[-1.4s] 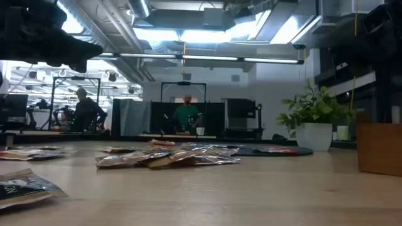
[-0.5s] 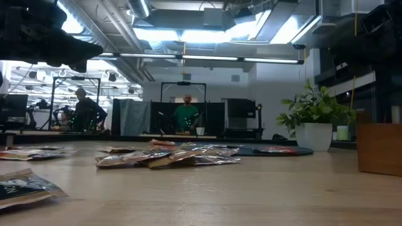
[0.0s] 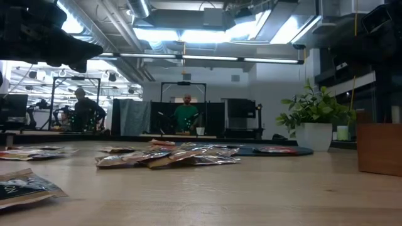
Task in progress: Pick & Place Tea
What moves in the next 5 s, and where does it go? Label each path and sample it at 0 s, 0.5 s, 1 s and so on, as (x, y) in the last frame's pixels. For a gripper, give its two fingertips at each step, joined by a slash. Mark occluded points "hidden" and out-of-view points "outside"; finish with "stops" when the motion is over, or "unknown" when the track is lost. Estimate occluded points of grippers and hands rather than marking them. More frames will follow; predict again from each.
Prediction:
robot's left gripper: (103, 52)/(103, 52) (103, 52)/(103, 52) (104, 52)/(103, 52) (103, 52)/(103, 52) (103, 52)/(103, 52) (103, 52)/(103, 52) (107, 36)/(107, 36) (112, 47)/(111, 46) (123, 65)/(123, 65) (132, 80)/(132, 79) (144, 120)/(144, 120)
robot's right gripper: (338, 44)/(332, 48) (338, 44)/(332, 48) (338, 44)/(332, 48) (338, 44)/(332, 48) (340, 10)/(334, 17) outside outside (250, 21)/(249, 25) (243, 67)/(243, 72) (238, 77)/(240, 85) (234, 87)/(236, 96)

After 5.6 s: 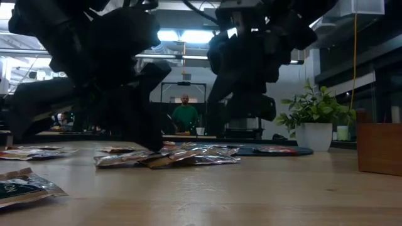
tan and green tea packet: (177, 156) (181, 156) (191, 155) (201, 140) (210, 122) (212, 100) (188, 67) (182, 59) (179, 48) (179, 15) (183, 1)
tan and green tea packet: (129, 159) (132, 155) (142, 155) (146, 157) (147, 159) stops
tan and green tea packet: (209, 159) (211, 153) (222, 159) stops
robot's left gripper: (163, 147)/(162, 148) (159, 157)/(159, 157) (173, 157)/(172, 157) (175, 156)/(175, 156) (168, 141)/(168, 141) (187, 44)/(188, 40) (184, 57)/(188, 42) (186, 58)/(189, 47) (186, 44)/(186, 44) outside outside
robot's right gripper: (212, 107)/(221, 126) (212, 119)/(220, 136) (217, 141)/(226, 156) (210, 146)/(218, 160) (218, 131)/(218, 131) (232, 100)/(232, 100) (202, 61)/(202, 61) (199, 57)/(199, 57) (205, 41)/(205, 49) (215, 0)/(216, 15) outside

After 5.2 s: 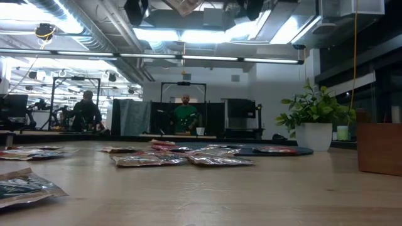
tan and green tea packet: (185, 0) (210, 7) (322, 14) hidden hidden hidden hidden hidden hidden hidden hidden
wooden box: (387, 146) (387, 146) (387, 146) (387, 146) (387, 146) (387, 146) (379, 146) (374, 146) stops
robot's left gripper: outside outside (178, 10)/outside (180, 23)/(178, 11) (180, 23)/(178, 11) (180, 23)/(178, 11) (180, 23)/(178, 11) (180, 23)/(178, 11) (152, 78)/(150, 73) (128, 147)/(126, 147) (120, 155)/(119, 155)
robot's right gripper: outside outside outside outside outside outside outside outside (292, 1)/(295, 23) (215, 46)/(222, 65) (182, 105)/(192, 119)

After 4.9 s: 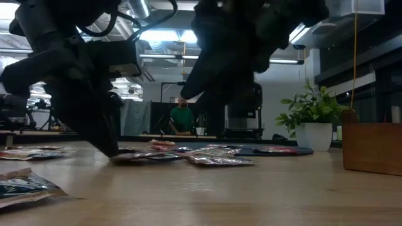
tan and green tea packet: (147, 157) (144, 157) (142, 157) (139, 158) (137, 164) (137, 164) (150, 162) (188, 163) (201, 163) stops
tan and green tea packet: (220, 160) (220, 160) (220, 160) (220, 160) (220, 160) (220, 160) (220, 160) (225, 159) (227, 158) stops
robot's left gripper: (117, 156)/(116, 156) (121, 166)/(121, 167) (121, 165)/(121, 165) (142, 155)/(142, 155) (111, 123)/(111, 123) (101, 148)/(101, 147) (118, 169)/(118, 169) (159, 183)/(159, 183) (166, 177)/(166, 177) stops
robot's right gripper: (182, 100)/(192, 115) (181, 106)/(191, 121) (194, 98)/(200, 118) (195, 105)/(203, 123) (200, 103)/(209, 123) (207, 101)/(215, 123) (215, 100)/(223, 124) (246, 142)/(255, 151) (247, 163)/(257, 170) (230, 159)/(240, 167) (230, 161)/(231, 162)

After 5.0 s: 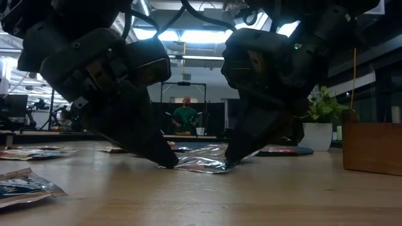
tan and green tea packet: (200, 161) (195, 158) (161, 132) (147, 115) (153, 111) (173, 89) (186, 62) (183, 49) (229, 50) (347, 26) hidden
robot's left gripper: (166, 175)/(166, 175) (183, 90)/(183, 89) (172, 99)/(172, 87) (156, 115)/(154, 105) (154, 111)/(154, 111) (174, 88)/(174, 88) (184, 57)/(184, 57) (180, 45)/(180, 45) (174, 67)/(173, 60) (188, 71)/(187, 61) outside
robot's right gripper: (230, 161)/(231, 162) (230, 159)/(230, 159) (182, 108)/(182, 109) (172, 97)/(172, 98) (173, 97)/(173, 99) (207, 91)/(208, 100) (214, 56)/(216, 68) (203, 49)/(203, 51) (250, 47)/(250, 48) outside outside

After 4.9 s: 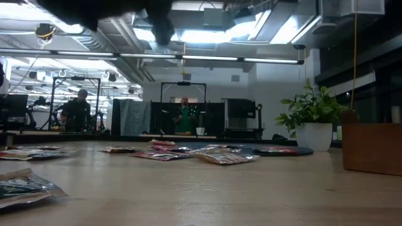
tan and green tea packet: (226, 158) (226, 158) (226, 158) (226, 158) (226, 158) (226, 158) (226, 158) (226, 155) (225, 147) (224, 144) (226, 135)
robot's left gripper: outside outside outside outside outside (182, 15)/(182, 2) (199, 72)/(199, 71) (207, 134)/(207, 134) (203, 157)/(203, 157) stops
robot's right gripper: outside outside outside outside outside (349, 38)/(348, 55) (274, 60)/(279, 73) (255, 111)/(262, 121) (248, 129)/(254, 136) (246, 136)/(252, 147) (244, 136)/(244, 136)

